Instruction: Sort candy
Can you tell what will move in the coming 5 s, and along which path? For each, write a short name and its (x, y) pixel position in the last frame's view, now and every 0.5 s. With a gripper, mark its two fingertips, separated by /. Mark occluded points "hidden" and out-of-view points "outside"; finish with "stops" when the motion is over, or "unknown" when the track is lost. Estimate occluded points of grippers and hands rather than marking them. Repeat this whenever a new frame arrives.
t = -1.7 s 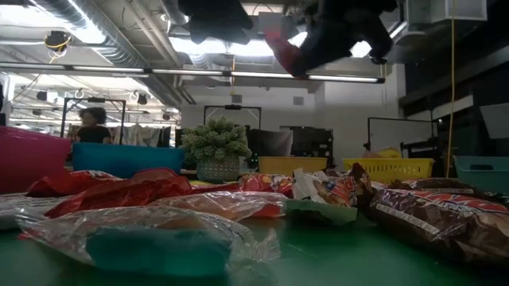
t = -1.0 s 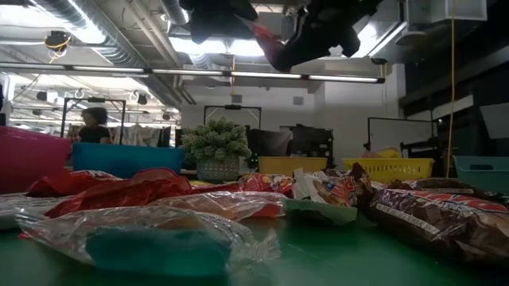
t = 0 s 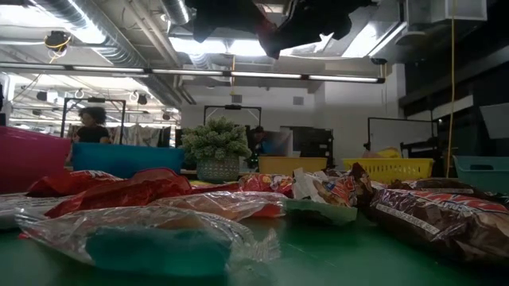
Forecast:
small red candy packet: (266, 37) (266, 37) (222, 73) (157, 102) hidden hidden hidden hidden hidden hidden hidden
robot's left gripper: (260, 26)/(261, 20) (258, 28)/(259, 25) (226, 67)/(227, 66) (143, 103)/(144, 104) (140, 103)/(143, 104) (159, 101)/(163, 101) (164, 97)/(168, 96) (164, 97)/(168, 96) (166, 97)/(170, 96) stops
robot's right gripper: (265, 51)/(265, 50) (265, 52)/(265, 50) (267, 55)/(266, 51) (274, 66)/(272, 60) (291, 86)/(288, 80) (320, 113)/(320, 114) (349, 154)/(358, 155) (348, 172)/(362, 175) (347, 185)/(360, 186) (349, 199)/(362, 197) (352, 198)/(358, 197)

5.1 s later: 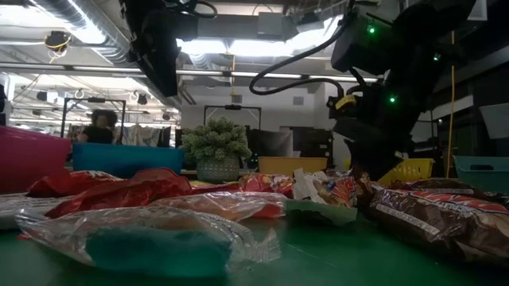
white and blue candy packet: hidden (324, 168) (320, 133) (324, 80) (328, 28) (328, 25) (328, 22) (327, 19) (309, 19) (222, 26) hidden
robot's left gripper: (170, 95)/(175, 94) (172, 95)/(176, 94) (161, 96)/(161, 96) (221, 49)/(222, 42) outside outside (288, 4)/(286, 3) (289, 1)/(287, 1) (287, 3)/(287, 3) (258, 10)/(257, 8) outside
robot's right gripper: (351, 197)/(357, 195) (331, 175)/(335, 174) (341, 140)/(341, 140) (337, 84)/(336, 90) (304, 2)/(298, 17) (305, 4)/(301, 21) outside/(296, 11) outside/(294, 12) outside/(292, 17) (304, 11)/(298, 44) (334, 50)/(326, 78)

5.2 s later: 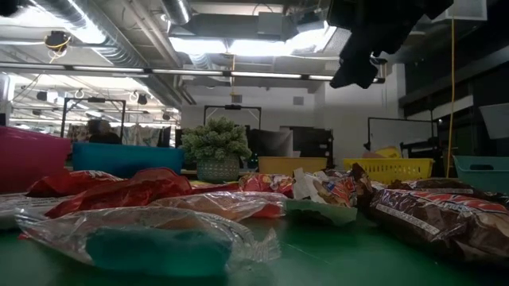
white and blue Hershey's bar: hidden hidden hidden hidden hidden hidden hidden hidden (291, 50) (289, 37) (289, 19)
robot's left gripper: outside outside outside (155, 59)/(158, 44) (203, 56)/(206, 45) (206, 58)/(209, 48) (209, 55)/(213, 44) (249, 7)/outside outside outside outside
robot's right gripper: (342, 59)/(333, 86) (362, 82)/(350, 103) (394, 117)/(371, 123) (414, 166)/(384, 165) (427, 201)/(395, 194) (430, 204)/(410, 202) (429, 200)/(412, 199) (384, 151)/(369, 154) (316, 81)/(306, 90) (304, 26)/(296, 46) outside/(285, 22)

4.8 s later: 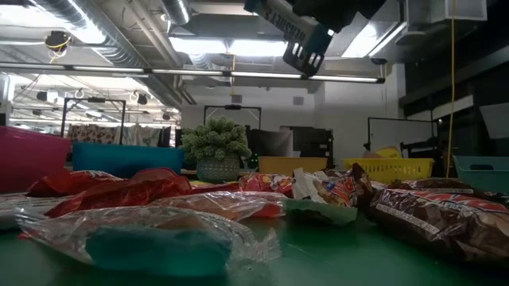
white and blue Hershey's bar: (286, 25) (292, 11) (289, 10) (288, 10) (190, 12) (48, 16) hidden hidden hidden hidden hidden
robot's left gripper: outside outside outside outside outside outside outside (15, 51)/(19, 29) (124, 100)/(137, 89) (123, 157)/(139, 150) (121, 195)/(136, 194)
robot's right gripper: (296, 12)/(289, 35) outside/(277, 6) outside/(273, 6) outside/(271, 11) (301, 4)/(285, 49) (292, 68)/(284, 89) stops

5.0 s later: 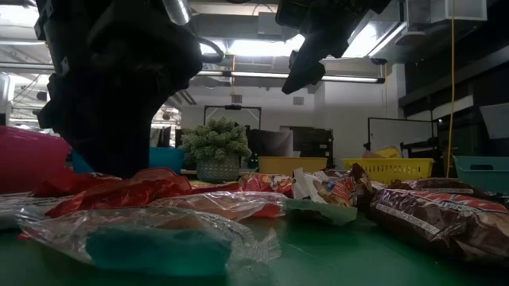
red candy packet with white lettering: (79, 185) (91, 183) (144, 123) (140, 88) (134, 91) hidden hidden hidden hidden hidden hidden
robot's left gripper: (121, 196)/(136, 194) (136, 192)/(137, 192) (176, 130)/(176, 130) (158, 85)/(159, 84) (147, 91)/(147, 92) (146, 92)/(147, 93) (146, 91)/(150, 93) stops
robot's right gripper: (295, 71)/(286, 91) (296, 71)/(287, 92) (306, 77)/(296, 97) (334, 100)/(324, 115) (330, 104)/(320, 116) (323, 103)/(315, 115) (271, 92)/(272, 97) (254, 161)/(256, 156) (262, 196)/(263, 190) (269, 186)/(269, 186) (321, 130)/(320, 130)

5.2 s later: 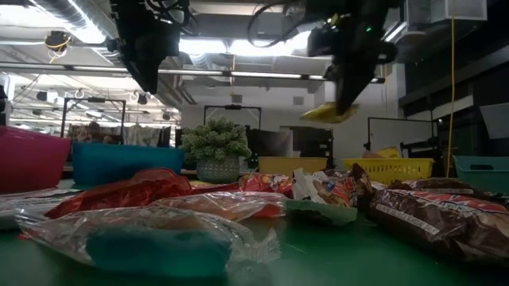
yellow candy packet: (329, 114) (374, 126) (386, 139) (389, 150) stops
white and teal candy packet: (331, 186) (331, 186) (331, 186) (331, 186) (331, 186) (331, 186) (331, 186) (331, 186) (331, 188) (330, 188) (331, 170)
robot's left gripper: (149, 91)/(154, 93) (149, 91)/(154, 93) (149, 91)/(154, 93) (149, 91)/(154, 93) (152, 91)/(157, 93) (153, 91)/(158, 92) (156, 90)/(161, 91) stops
robot's right gripper: (340, 115)/(339, 115) (388, 131)/(388, 130) (396, 133)/(395, 133) (402, 134)/(396, 132) (409, 122)/(401, 119) (353, 87)/(347, 99) (328, 65)/(305, 74) (326, 157)/(300, 158) (326, 193)/(303, 191) (321, 194)/(316, 193) (328, 171)/(326, 171)

